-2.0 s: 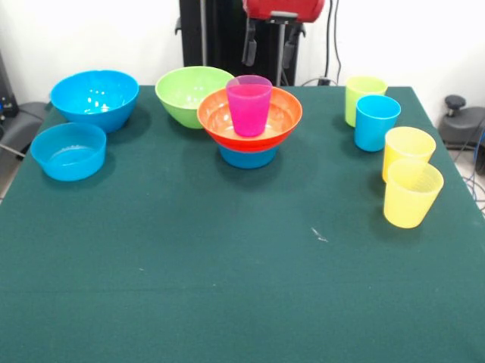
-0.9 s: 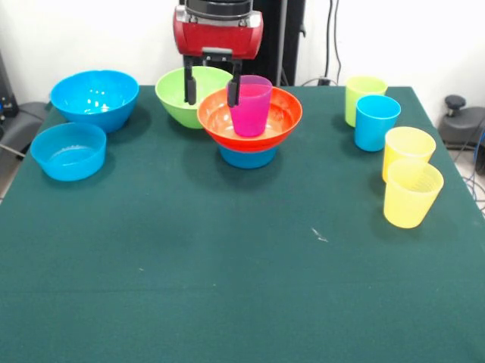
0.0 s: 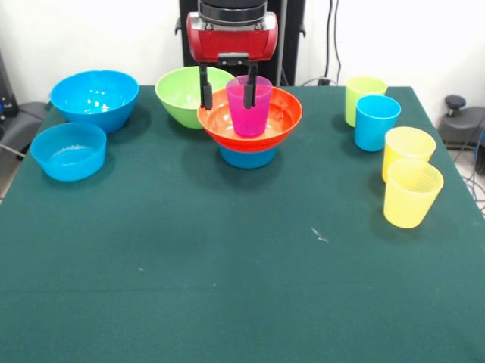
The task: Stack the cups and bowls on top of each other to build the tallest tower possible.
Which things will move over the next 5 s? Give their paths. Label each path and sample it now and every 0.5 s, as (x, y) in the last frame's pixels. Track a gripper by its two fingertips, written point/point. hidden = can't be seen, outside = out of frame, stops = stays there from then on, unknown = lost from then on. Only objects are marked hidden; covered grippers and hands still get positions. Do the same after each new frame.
gripper: (246, 108)/(215, 108) (243, 106)/(211, 109) (208, 101)/(178, 108) (169, 105)/(142, 116) (173, 108)/(148, 120) (176, 100)/(151, 112) (180, 85)/(159, 100) (179, 79)/(161, 96) (168, 74)/(150, 92) (168, 76)/(150, 93) (171, 82)/(154, 100)

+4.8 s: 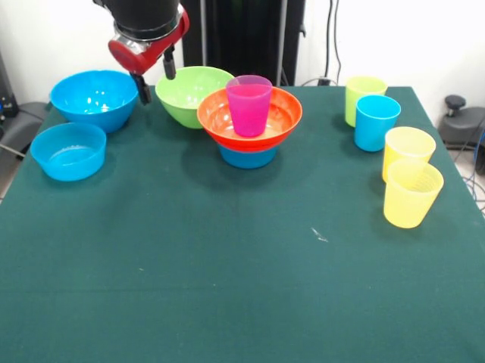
gripper: (170, 78)/(153, 96) (171, 84)/(154, 102) (174, 88)/(158, 106) (174, 91)/(159, 109) (173, 91)/(157, 109) (178, 94)/(163, 112) (181, 94)/(167, 113) (178, 94)/(163, 112) (177, 95)/(163, 113) (182, 99)/(169, 117) (182, 99)/(169, 118)

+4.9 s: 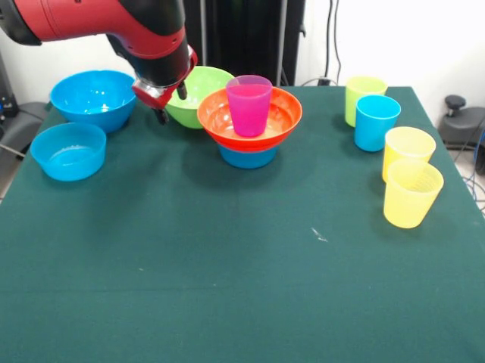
gripper: (182, 99)/(169, 118) (181, 99)/(168, 118) (180, 99)/(167, 118) (180, 99)/(166, 118) (179, 100)/(166, 118) (175, 106)/(170, 112) (172, 109)/(172, 109) (173, 108)/(172, 109) (179, 100)/(166, 118) stops

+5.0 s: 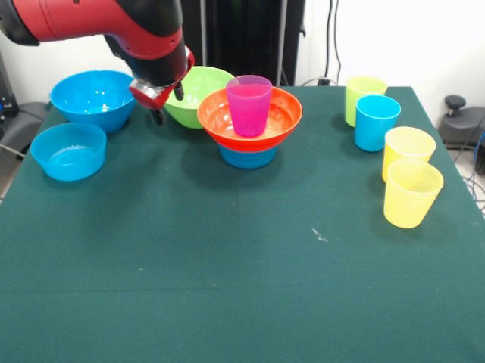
gripper: (179, 100)/(166, 118) (181, 101)/(167, 119) (179, 101)/(166, 119) (181, 102)/(168, 120) (187, 104)/(174, 123) (185, 106)/(173, 124) (182, 106)/(169, 124) (183, 106)/(170, 124) (183, 107)/(170, 124) (178, 111)/(168, 124) (168, 120)/(168, 120)

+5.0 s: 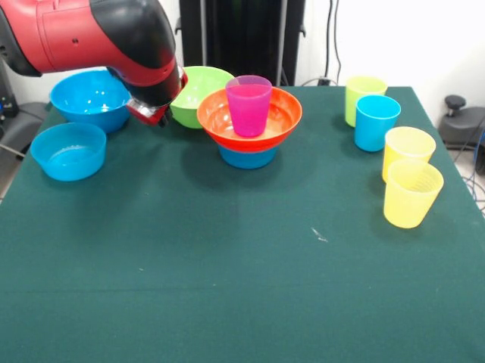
gripper: (170, 119)/(170, 119) (167, 122)/(167, 122) (167, 123)/(167, 123) (166, 123)/(166, 123) (168, 120)/(164, 125) (173, 114)/(160, 131) (173, 114)/(160, 131) (171, 111)/(157, 129) (162, 106)/(148, 123) (158, 102)/(144, 119) (156, 91)/(143, 108)

